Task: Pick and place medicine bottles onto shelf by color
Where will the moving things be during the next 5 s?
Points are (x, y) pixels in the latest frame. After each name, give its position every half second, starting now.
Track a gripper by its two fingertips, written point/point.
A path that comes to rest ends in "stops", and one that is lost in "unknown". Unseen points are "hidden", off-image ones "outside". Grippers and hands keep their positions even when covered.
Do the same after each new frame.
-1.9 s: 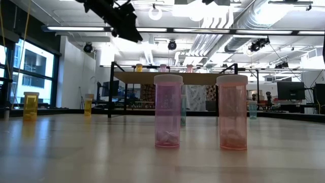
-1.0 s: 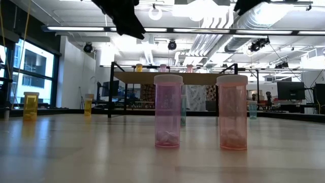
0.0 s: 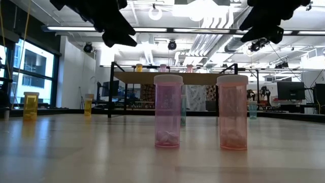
salmon-red pill bottle: (233, 112) (233, 112) (233, 112) (233, 112) (233, 112) (233, 112) (233, 112) (233, 112) (232, 103) (228, 80) (220, 35)
robot's left gripper: (136, 45)/(135, 36) (135, 38)/(133, 25) (132, 31)/(127, 14) stops
robot's right gripper: (241, 31)/(242, 41) (255, 9)/(249, 27) outside/(234, 20) outside outside/(228, 25) (256, 50)/(227, 65) (255, 69)/(226, 81) (249, 90)/(220, 99) (240, 91)/(224, 97) (232, 69)/(220, 77) (222, 10)/(213, 21)

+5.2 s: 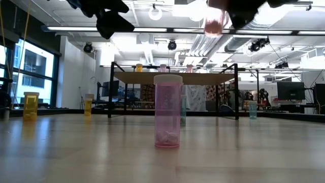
salmon-red pill bottle: (216, 12) (206, 5) (205, 13) (199, 29) (193, 53) (192, 66) (192, 68) stops
robot's left gripper: (134, 30)/(128, 14) (134, 16)/(128, 0) (137, 23)/(134, 12) (138, 32)/(138, 25) stops
robot's right gripper: outside/(211, 4) outside (206, 7)/(206, 10) (197, 26)/(198, 29) (188, 49)/(190, 51) (189, 63)/(191, 64) (189, 62)/(192, 63) (189, 66)/(192, 67) stops

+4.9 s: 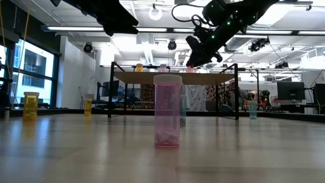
robot's left gripper: (138, 33)/(138, 26) (138, 33)/(138, 26) (138, 33)/(138, 26) (138, 33)/(138, 26) (138, 33)/(138, 26) (138, 33)/(138, 26) (138, 32)/(138, 25) (137, 34)/(137, 26) (109, 36)/(106, 20) (50, 56)/(41, 44) (35, 75)/(23, 72)
robot's right gripper: (188, 66)/(191, 67) (187, 67)/(192, 68) (186, 65)/(191, 67) (186, 65)/(192, 66) (186, 64)/(191, 66) (185, 58)/(190, 60) (188, 44)/(192, 46) (192, 37)/(196, 41) (197, 33)/(200, 37) (199, 36)/(202, 40) (199, 37)/(202, 41)

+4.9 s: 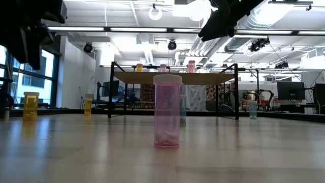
yellow pill bottle: (30, 107) (30, 107) (30, 107) (30, 107) (30, 107) (30, 107) (34, 103) (60, 85) (93, 60) (117, 45) (131, 39)
robot's left gripper: (37, 70)/(24, 65) (32, 86)/(25, 86) (39, 87)/(38, 89) (37, 92)/(38, 94) (31, 97)/(31, 101) (32, 100)/(32, 102) (29, 100)/(28, 102) (49, 86)/(49, 85) (95, 57)/(95, 55) (121, 31)/(121, 29) (132, 31)/(133, 31)

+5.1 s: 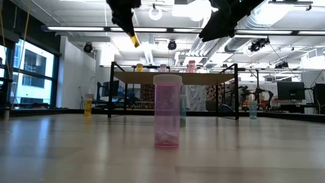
yellow pill bottle: (134, 38) (138, 58) (136, 63) (136, 66) stops
robot's left gripper: (132, 36)/(133, 36) (136, 55)/(137, 54) (134, 58)/(134, 57) (134, 63)/(134, 62) stops
robot's right gripper: (200, 38)/(203, 42) (200, 39)/(202, 42) (200, 43)/(202, 46) (201, 36)/(204, 40) (209, 22)/(212, 27) stops

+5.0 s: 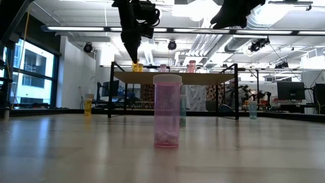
robot's left gripper: (135, 63)/(134, 63) (136, 63)/(135, 63) (135, 63)/(135, 63) (135, 63)/(135, 63) (135, 62)/(134, 63) (139, 56)/(137, 57) (141, 43)/(141, 40) (144, 31)/(142, 23) (142, 28)/(139, 19) (141, 26)/(136, 15) (128, 28)/(122, 16)
robot's right gripper: (211, 24)/(213, 29) (211, 25)/(213, 30) (211, 25)/(213, 30) (212, 26)/(214, 31) (212, 26)/(214, 30) (212, 26)/(214, 30) (213, 27)/(215, 32) (217, 30)/(219, 34) (221, 26)/(223, 31) (232, 30)/(233, 36) (225, 42)/(226, 46)

